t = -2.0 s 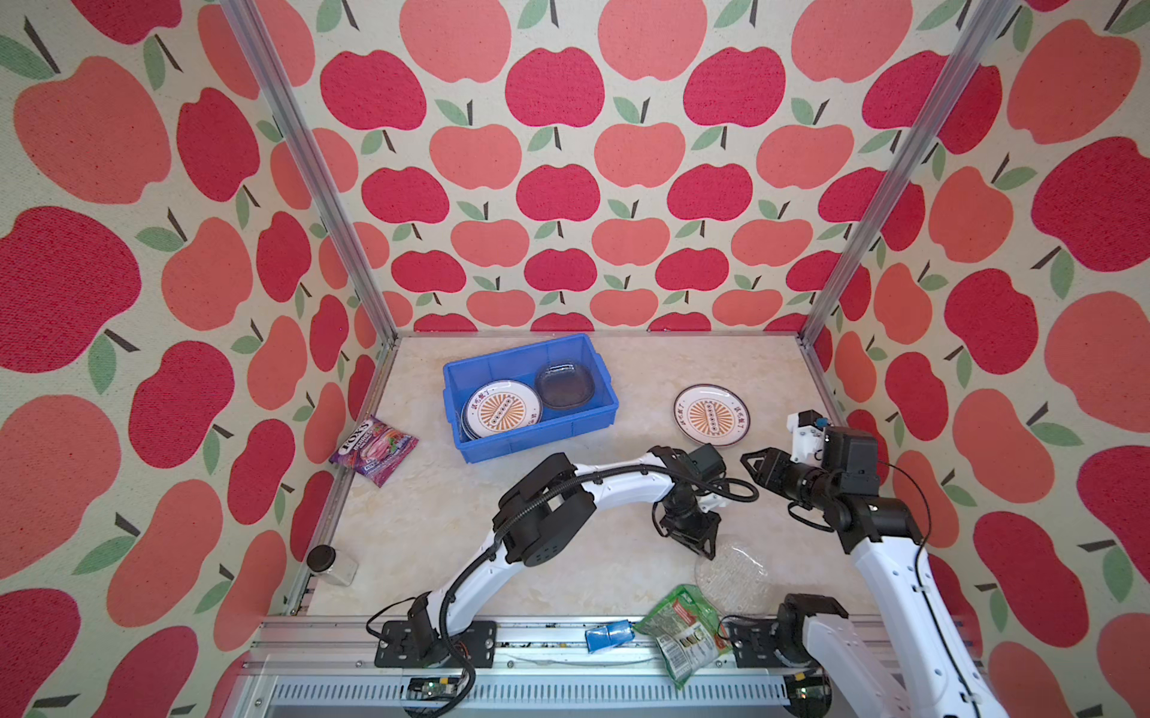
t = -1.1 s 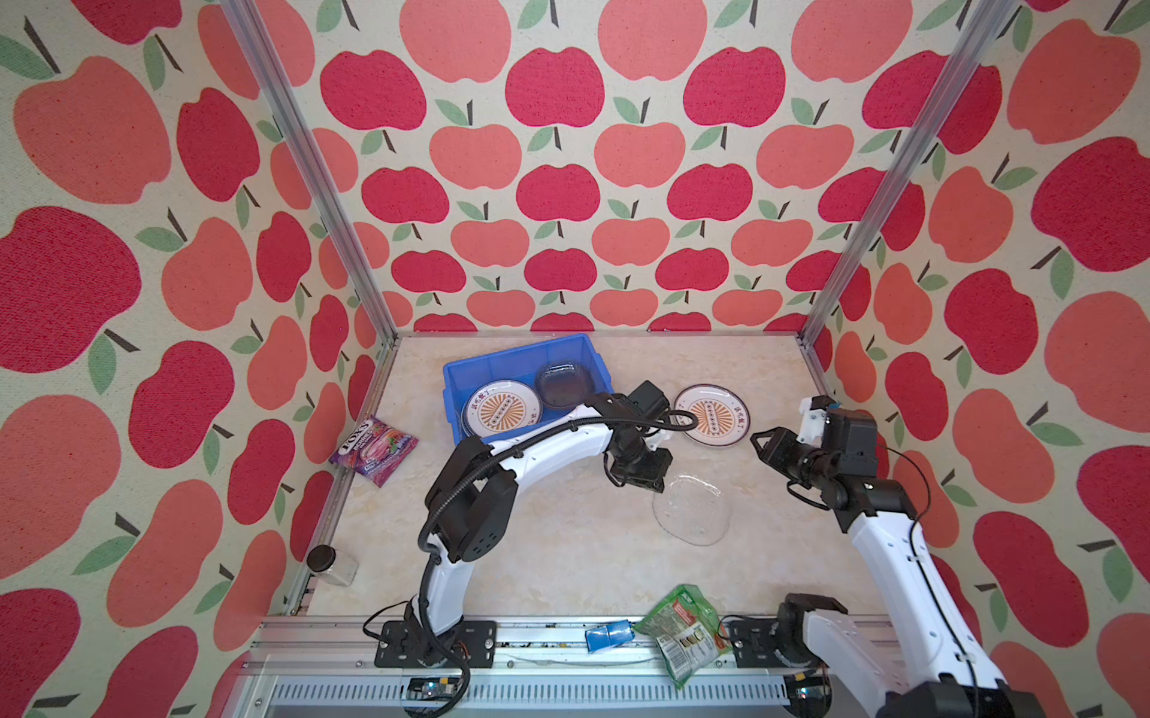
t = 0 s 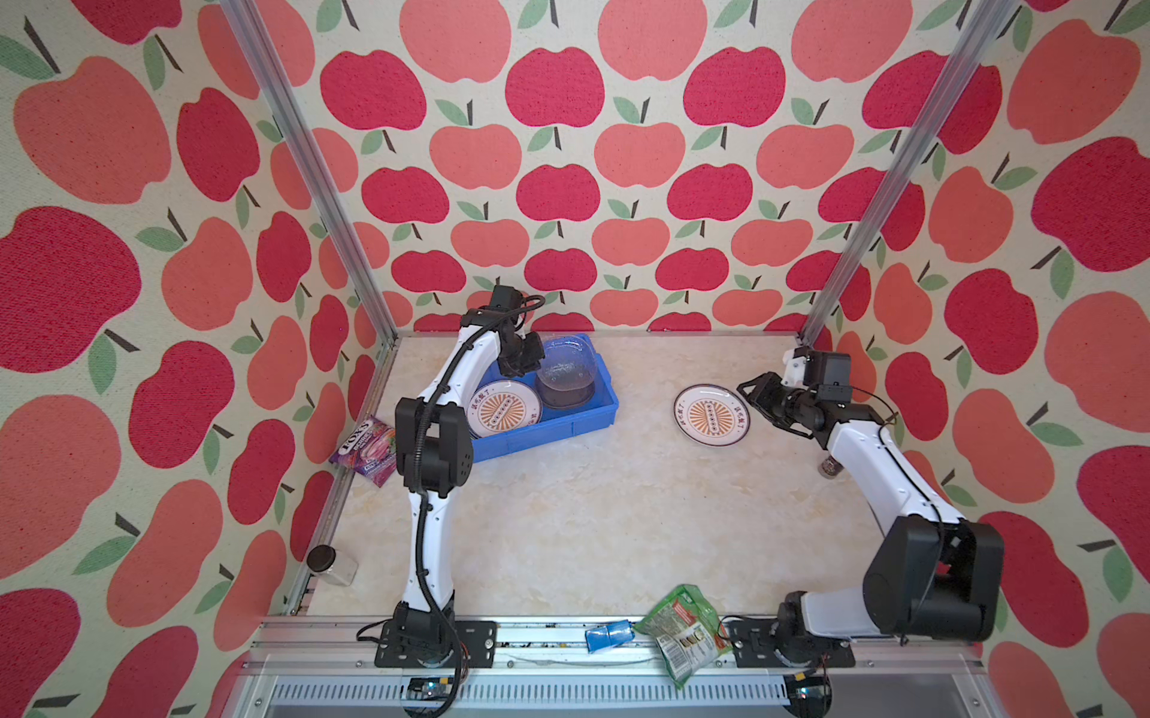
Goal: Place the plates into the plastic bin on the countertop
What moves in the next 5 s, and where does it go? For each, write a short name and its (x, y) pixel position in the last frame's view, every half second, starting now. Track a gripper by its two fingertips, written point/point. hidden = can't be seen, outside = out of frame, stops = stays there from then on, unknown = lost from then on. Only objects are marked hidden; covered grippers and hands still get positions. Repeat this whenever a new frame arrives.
left gripper: (541, 359)/(543, 352) (539, 365)/(541, 358) (540, 371)/(543, 361) (559, 360)/(558, 344) (630, 345)/(626, 325) (675, 367)/(671, 346) (682, 397)/(679, 376) (684, 402)/(679, 381) (681, 405)/(675, 384) (681, 403)/(674, 381) (683, 396)/(675, 373)
right gripper: (739, 386)/(747, 400) (736, 386)/(745, 399) (735, 386)/(744, 398) (735, 386)/(744, 398) (741, 402)/(750, 415) (749, 422)/(758, 436) (749, 434)/(758, 451) (738, 431)/(747, 446) (732, 424)/(739, 435) (730, 422)/(736, 430) (728, 419)/(733, 426)

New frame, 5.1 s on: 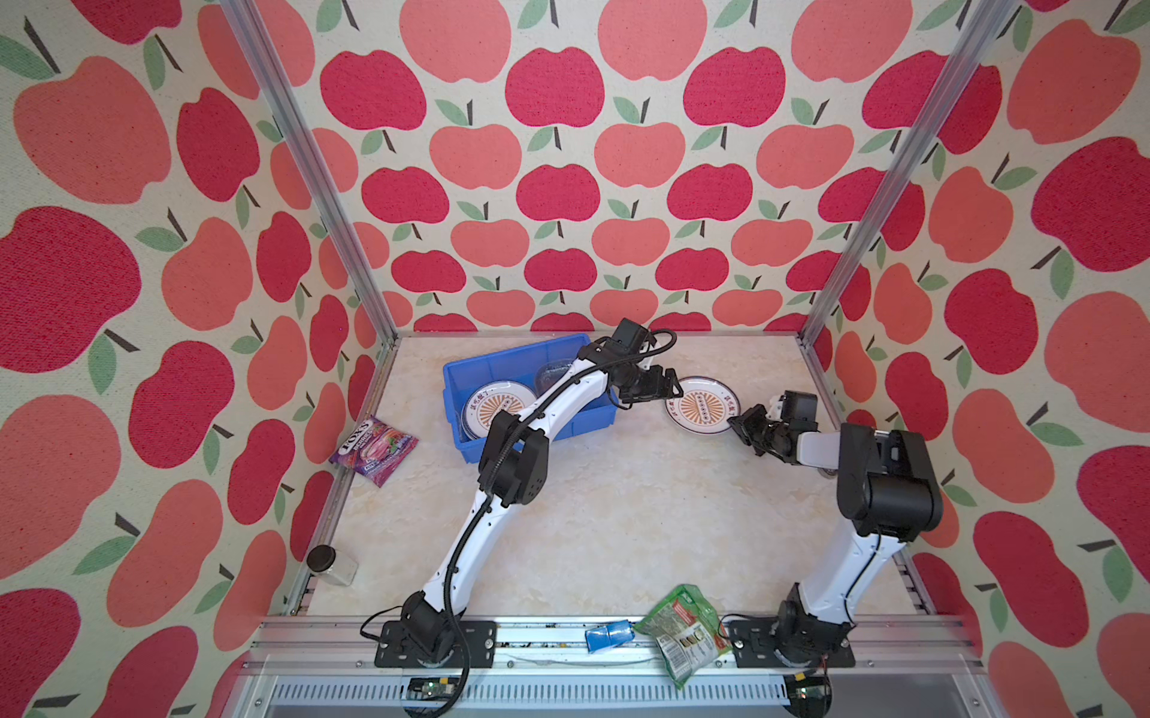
white plate with orange pattern: (703, 404) (695, 393) (650, 332) (559, 346) (522, 381) (500, 403) stops
left gripper: (683, 395)/(676, 372) (647, 365)/(634, 339) (531, 376)/(518, 349) (473, 400)/(456, 377) (467, 401)/(450, 378) (464, 404)/(446, 380) (465, 407)/(447, 383) (466, 409)/(448, 385) (473, 410)/(455, 385) (487, 413)/(469, 390) (505, 429)/(476, 421)
right gripper: (728, 418)/(733, 425) (723, 405)/(727, 412) (684, 339)/(688, 345) (593, 339)/(597, 345) (554, 370)/(557, 375) (531, 388)/(534, 394) (532, 390)/(535, 395) (533, 390)/(536, 397) (537, 387)/(541, 397) (565, 389)/(571, 402) (675, 424)/(688, 436)

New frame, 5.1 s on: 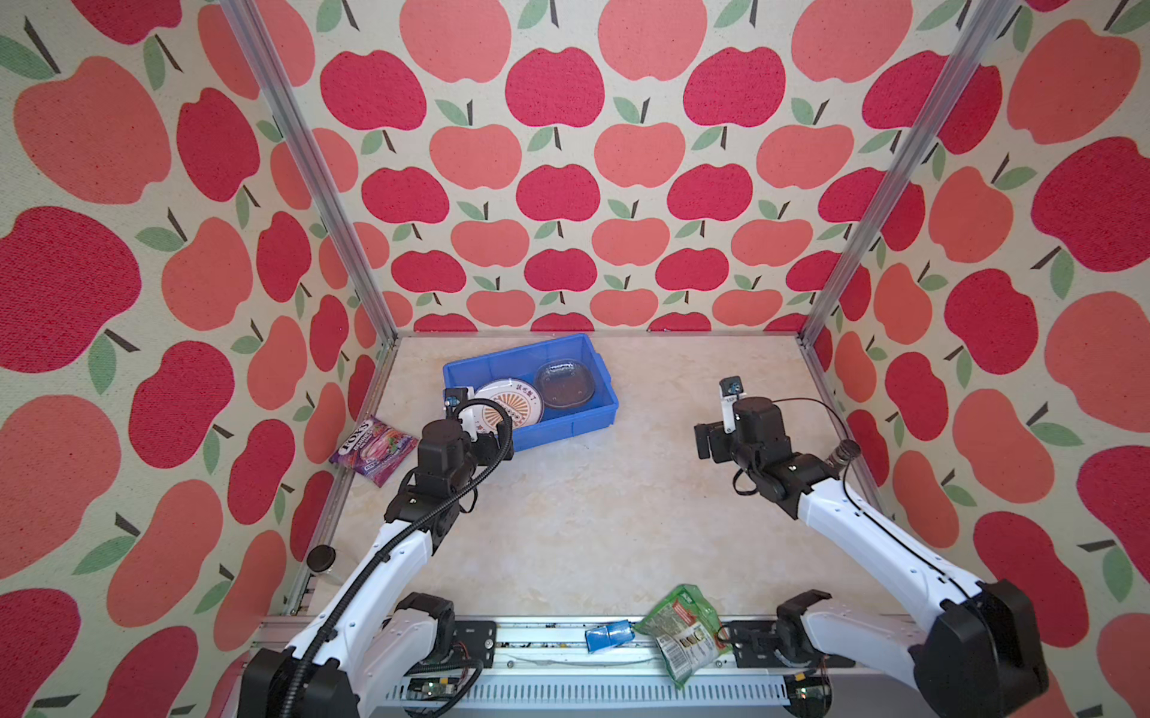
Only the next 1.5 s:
left gripper: (509, 433)/(478, 427) (462, 436)/(433, 436) stops
right gripper: (697, 431)/(712, 443) (715, 431)/(731, 440) (722, 433)/(740, 438) (736, 437)/(754, 444)

